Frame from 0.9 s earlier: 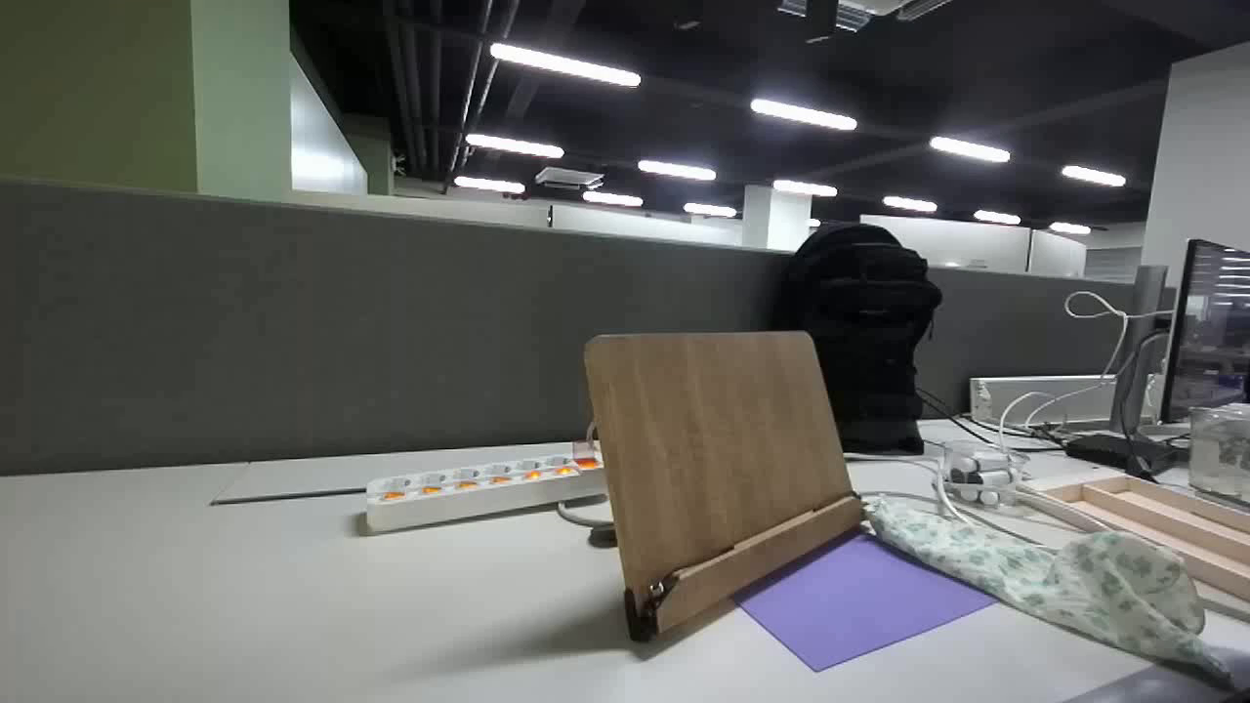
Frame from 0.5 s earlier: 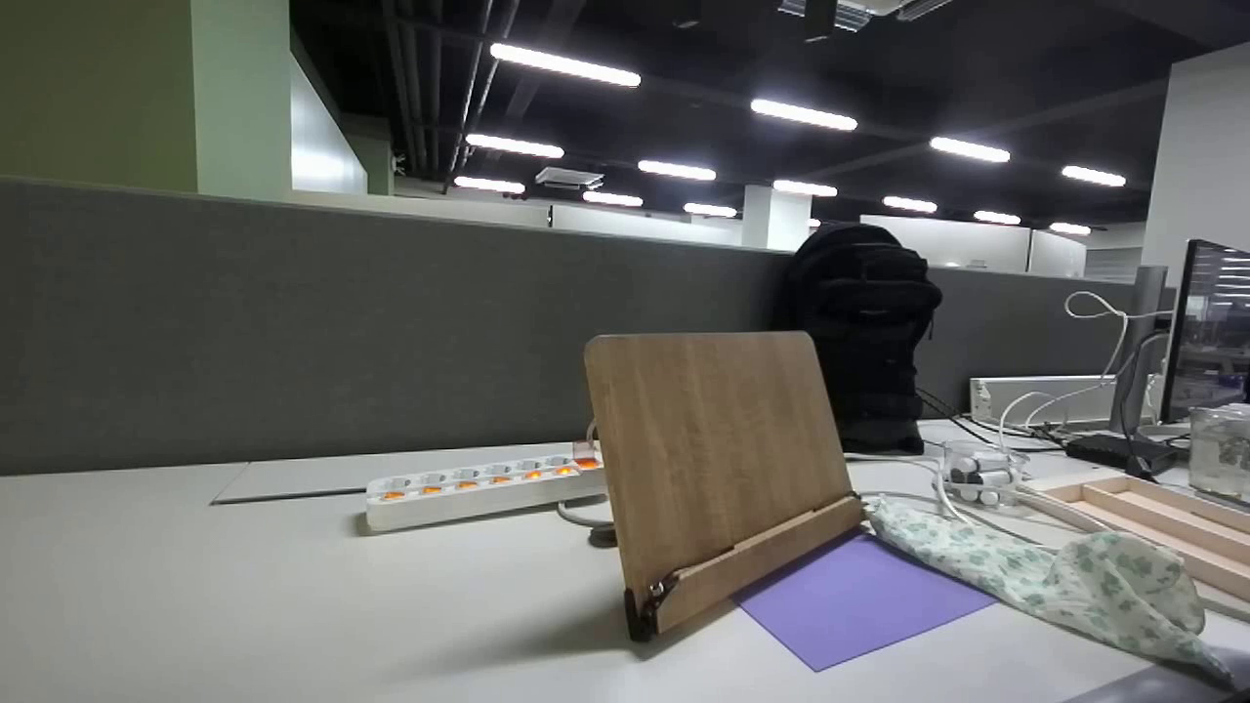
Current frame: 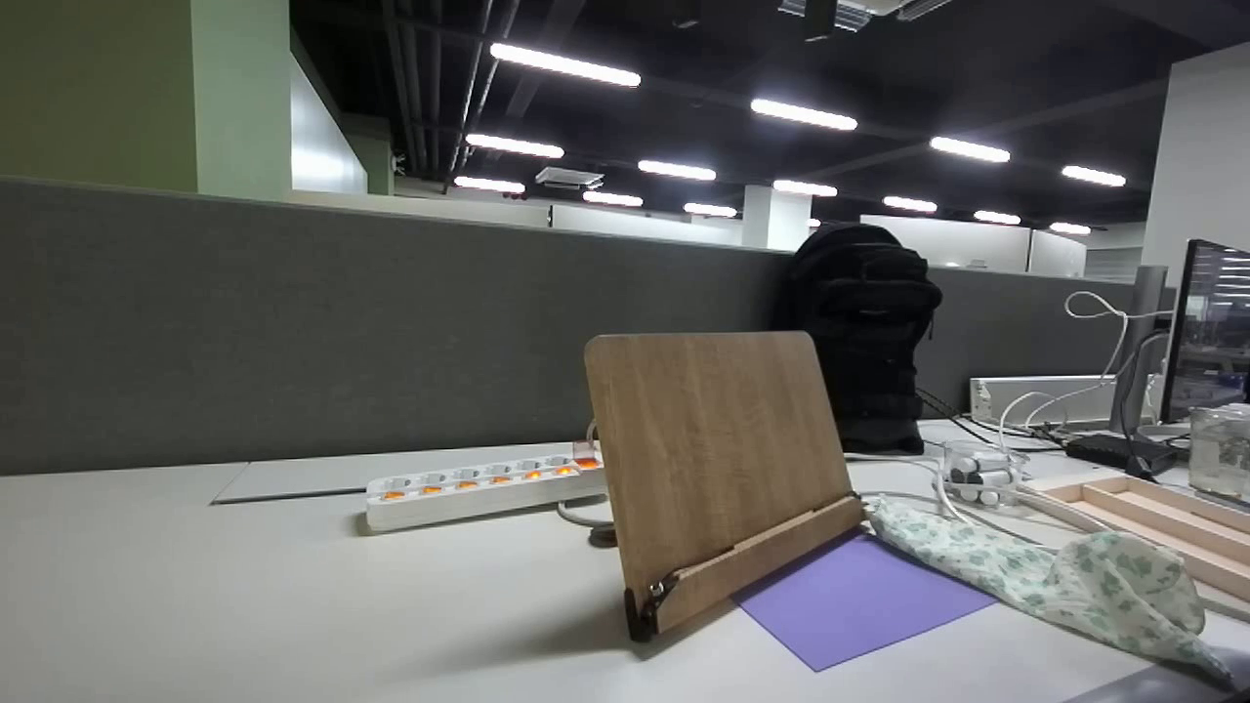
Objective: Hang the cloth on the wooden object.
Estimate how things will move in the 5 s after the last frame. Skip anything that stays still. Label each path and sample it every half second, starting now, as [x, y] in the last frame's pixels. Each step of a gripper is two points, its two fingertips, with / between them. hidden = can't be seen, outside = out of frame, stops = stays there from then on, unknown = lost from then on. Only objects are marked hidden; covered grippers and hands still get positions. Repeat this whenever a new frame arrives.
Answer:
gripper: [809, 33]/[693, 17] [857, 85]/[745, 77] [984, 241]/[877, 231] [1006, 263]/[908, 244] [1055, 281]/[958, 272] [1118, 366]/[1032, 358] [1107, 414]/[1026, 400] [1121, 434]/[1046, 423] [1155, 489]/[1089, 483] [1189, 516]/[1124, 515] [1161, 536]/[1110, 542]

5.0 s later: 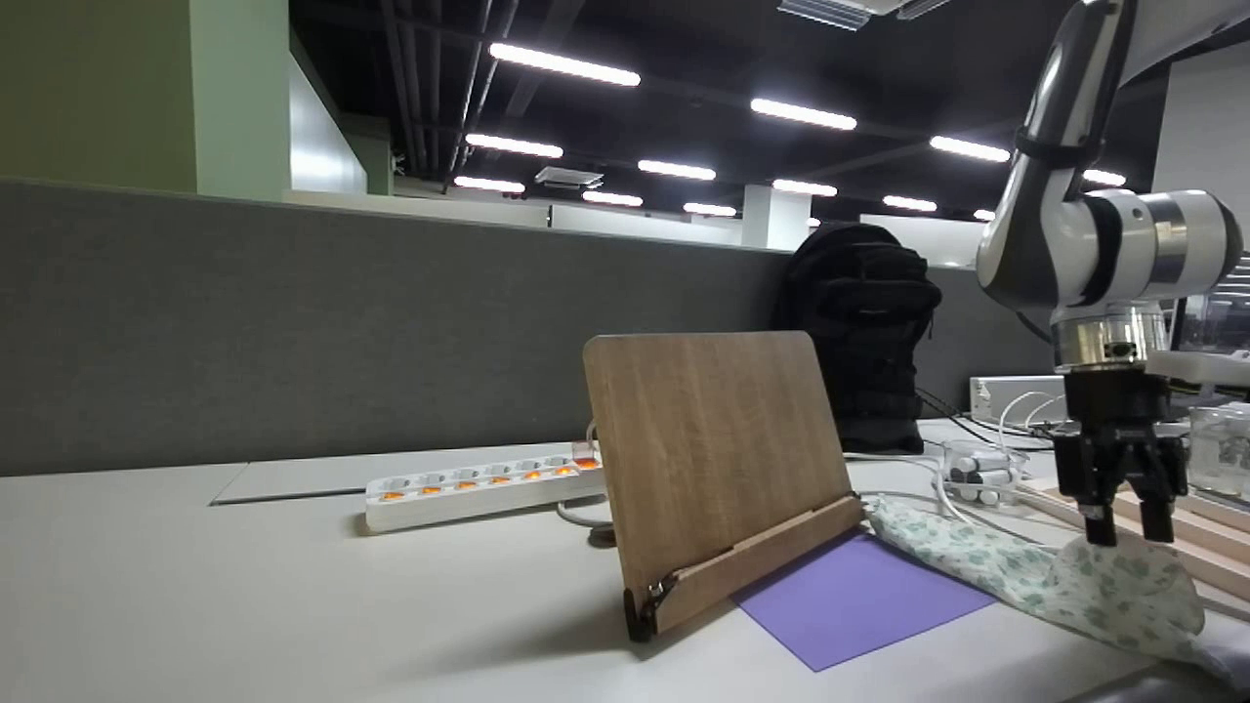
green floral cloth: [1059, 580] [1059, 580] [998, 517] [932, 449] [867, 381] [870, 379] [834, 370] [787, 359] [769, 341] [773, 356] [785, 386]
gripper: [1161, 536]/[1110, 542] [1111, 542]/[1092, 546] [1081, 531]/[1081, 531] [990, 392]/[989, 392] [881, 254]/[880, 254] [873, 262]/[872, 262] [810, 276]/[809, 276] [750, 257]/[749, 257] [724, 231]/[724, 231] [729, 255]/[726, 254] [746, 275]/[715, 266]

